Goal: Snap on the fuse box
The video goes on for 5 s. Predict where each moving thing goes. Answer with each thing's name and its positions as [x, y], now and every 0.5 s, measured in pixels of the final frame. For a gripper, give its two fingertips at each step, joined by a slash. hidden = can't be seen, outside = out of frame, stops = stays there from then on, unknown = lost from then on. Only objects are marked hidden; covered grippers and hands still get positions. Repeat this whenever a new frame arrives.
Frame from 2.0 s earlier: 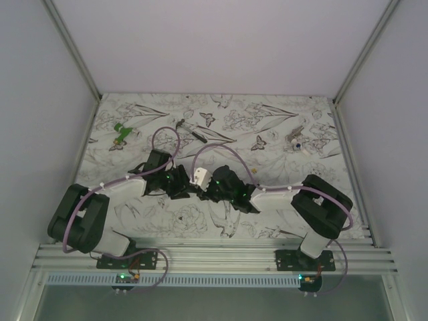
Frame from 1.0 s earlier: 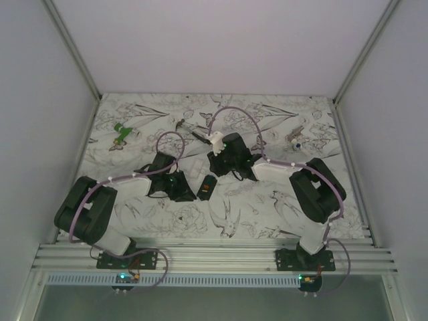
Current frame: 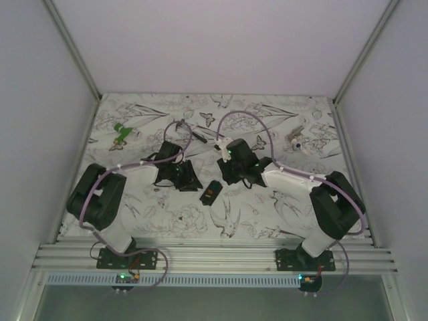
robot's left gripper: [197, 190]/[202, 187] [174, 188]/[188, 182] [164, 192]/[180, 184] [163, 193]/[179, 184] [163, 193]/[179, 184] [156, 193]/[174, 183] stops
robot's right gripper: [223, 178]/[228, 175] [207, 189]/[211, 184] [206, 196]/[209, 192] [207, 197]/[209, 195] [205, 191]/[205, 191] [206, 196]/[207, 196] stops

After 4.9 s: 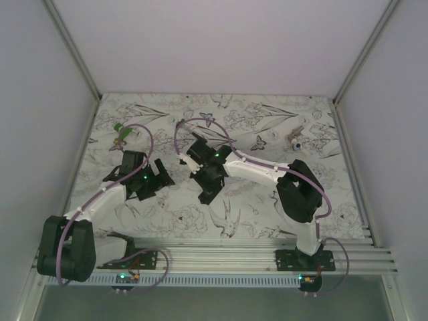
robot's left gripper: [155, 194]/[173, 183] [155, 194]/[174, 183] [156, 193]/[174, 183] [156, 194]/[174, 183] [156, 194]/[174, 183] [156, 194]/[174, 183] [159, 194]/[177, 183] [164, 195]/[182, 185] stops
robot's right gripper: [207, 194]/[207, 194] [206, 194]/[206, 194] [206, 194]/[206, 194] [206, 195]/[206, 195] [206, 194]/[206, 194] [205, 190]/[205, 190] [209, 189]/[211, 188] [210, 191]/[214, 188] [211, 187]/[215, 183] [207, 186]/[210, 183] [209, 187]/[210, 186]

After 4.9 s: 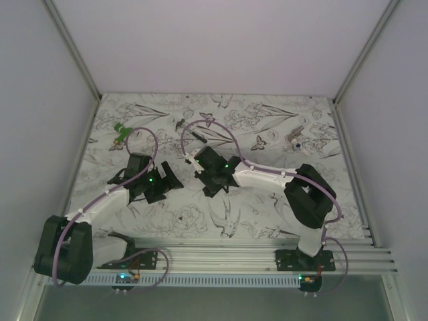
black fuse box base: [215, 186] [215, 186] [215, 183] [215, 180] [222, 189] stops
clear plastic fuse box cover: [197, 171] [197, 171] [197, 171] [197, 171] [197, 171] [197, 171] [201, 173] [205, 176] stops
robot's left gripper: [165, 197]/[182, 186] [165, 197]/[182, 186] [165, 197]/[182, 186] [166, 197]/[183, 186] [170, 199]/[188, 189] [178, 200]/[194, 191] [191, 195]/[203, 189] [201, 194]/[208, 190] [208, 194]/[211, 193] [211, 193]/[213, 192] [212, 193]/[213, 192]
robot's right gripper: [209, 187]/[210, 186] [210, 186]/[210, 186] [211, 183]/[211, 183] [211, 181]/[211, 180] [216, 191]/[218, 190] [217, 189]/[218, 187] stops

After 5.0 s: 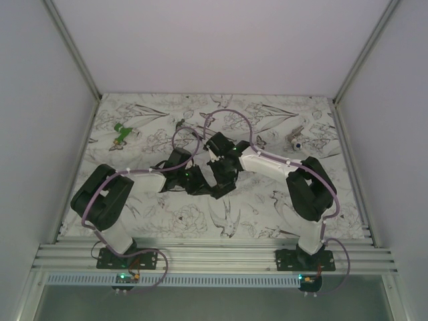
clear plastic fuse box cover: [207, 175] [207, 175] [207, 175] [207, 175] [203, 176] [201, 176] [200, 177] [205, 180] [210, 183] hidden [214, 186]
robot's left gripper: [212, 193]/[213, 192] [212, 193]/[213, 192] [212, 193]/[213, 192] [212, 193]/[213, 192] [209, 199]/[210, 198] [205, 199]/[207, 197] [196, 199]/[201, 196] [203, 199]/[210, 196] [208, 199]/[215, 196] [210, 199]/[216, 197] [214, 199]/[218, 197]
robot's right gripper: [220, 189]/[220, 189] [219, 189]/[219, 189] [220, 189]/[220, 189] [221, 188]/[221, 188] [216, 184]/[216, 184] [214, 178]/[214, 178] [221, 189]/[221, 189] [223, 196]/[225, 194] [223, 197]/[224, 196] stops

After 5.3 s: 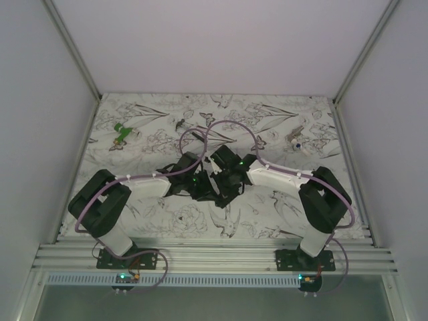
black fuse box base: [227, 197] [227, 197] [227, 197] [225, 196] [224, 195] [224, 195] [224, 194] [223, 192] [220, 192] [219, 194] [217, 195]
clear plastic fuse box cover: [215, 186] [215, 186] [215, 186] [216, 189] [224, 194] [224, 194] [224, 193] [223, 192] [220, 191] [219, 193] [217, 194]
robot's right gripper: [223, 198]/[223, 198] [224, 198]/[224, 198] [222, 197]/[222, 197] [217, 200]/[223, 195] [228, 200]/[238, 198] [225, 197]/[231, 198] [224, 195]/[229, 195] [224, 193]/[226, 193] [222, 192]/[224, 192] [222, 195]/[225, 195] [220, 196]/[223, 196]

